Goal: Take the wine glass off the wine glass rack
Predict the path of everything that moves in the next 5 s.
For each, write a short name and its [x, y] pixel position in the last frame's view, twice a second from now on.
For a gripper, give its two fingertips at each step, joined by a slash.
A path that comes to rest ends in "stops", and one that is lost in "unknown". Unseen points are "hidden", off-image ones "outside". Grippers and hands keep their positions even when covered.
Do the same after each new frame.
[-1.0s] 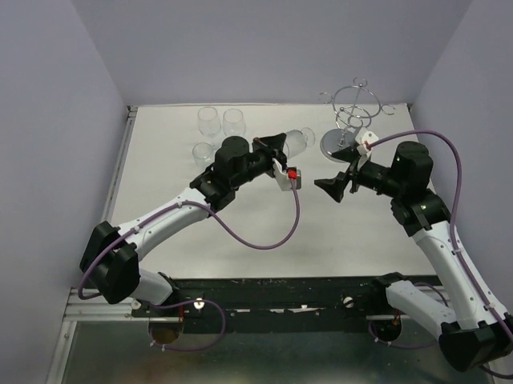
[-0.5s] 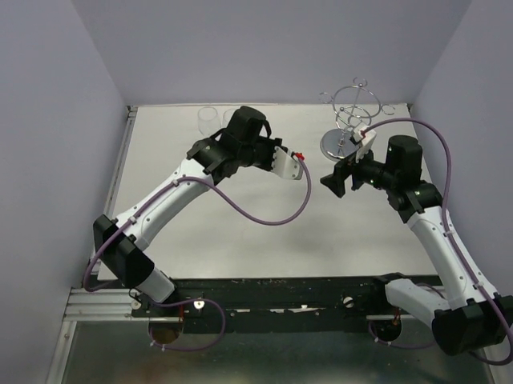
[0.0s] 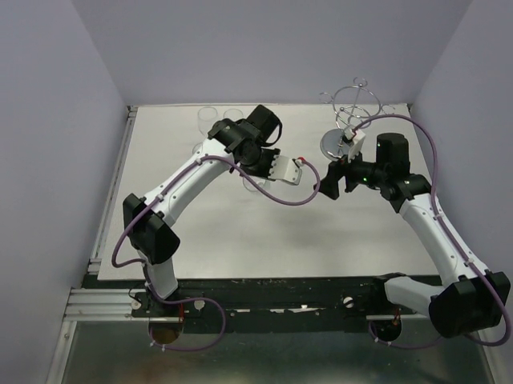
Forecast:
clear wine glass: [254, 182] [252, 194] [239, 181] [232, 174] [231, 168] [229, 162] stops
robot's left gripper: [259, 173]/[259, 173] [254, 183]/[254, 183] [241, 175]/[241, 175] [225, 165]/[225, 165] [223, 150]/[223, 150] [221, 154]/[221, 154] [220, 152]/[220, 152] [219, 153]/[219, 153] [221, 151]/[221, 151] [219, 150]/[224, 151] [203, 132]/[226, 141]

